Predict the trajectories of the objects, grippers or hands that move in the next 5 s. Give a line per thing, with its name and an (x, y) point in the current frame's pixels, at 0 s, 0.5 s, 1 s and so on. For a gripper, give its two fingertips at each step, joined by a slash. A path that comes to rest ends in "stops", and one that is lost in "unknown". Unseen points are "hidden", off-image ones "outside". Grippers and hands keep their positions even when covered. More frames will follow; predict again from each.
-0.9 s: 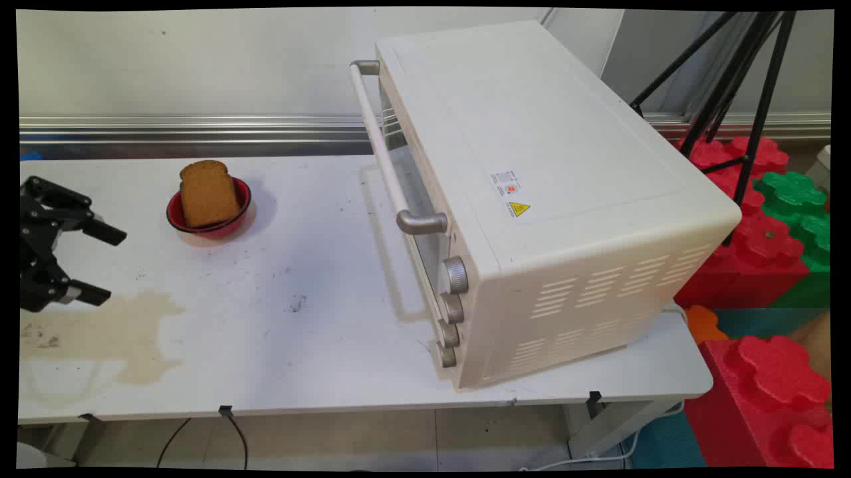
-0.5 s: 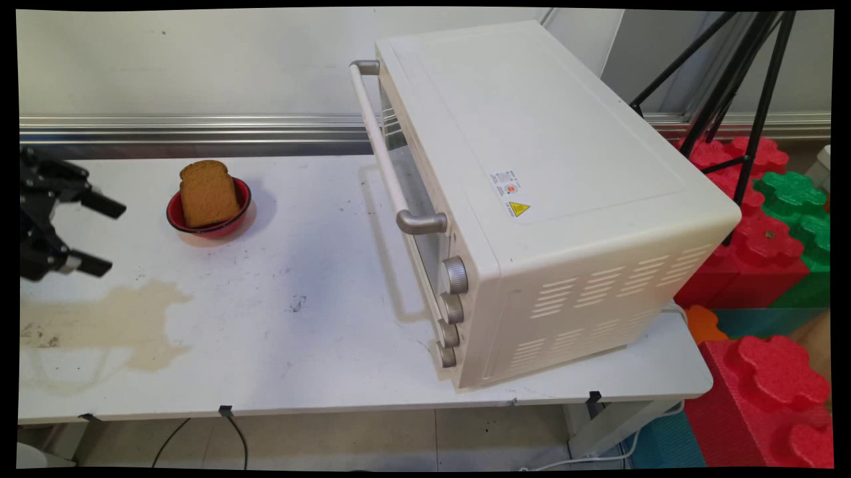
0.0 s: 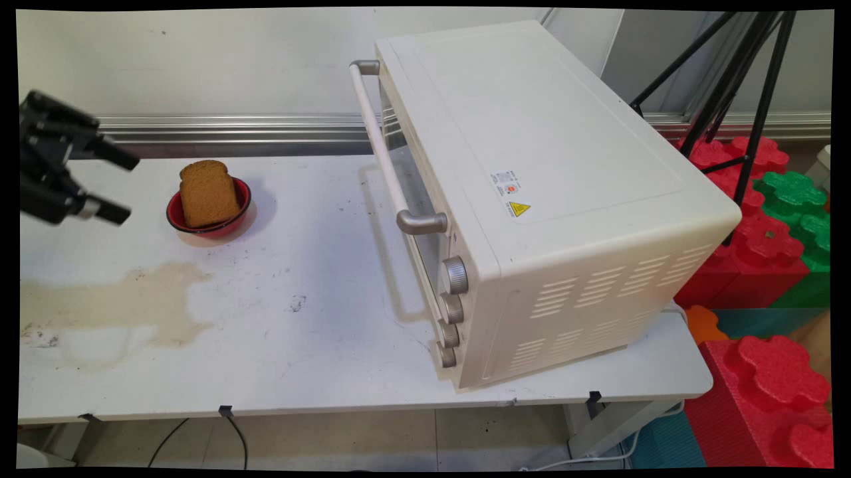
glass oven door with handle: (407, 187) (407, 187) (407, 187) (407, 187) (407, 187) (407, 187) (406, 187) (403, 188) (392, 193) (372, 204) (358, 217)
black robot gripper: (128, 215)/(136, 163) (190, 149)/(191, 102) (260, 106)/(252, 64) (317, 98)/(305, 60) (356, 101)/(350, 81) (379, 110)/(370, 98) (395, 125)/(385, 115) (397, 139)/(389, 131) (378, 153)/(371, 146) (338, 176)/(332, 169) (310, 199)/(305, 192)

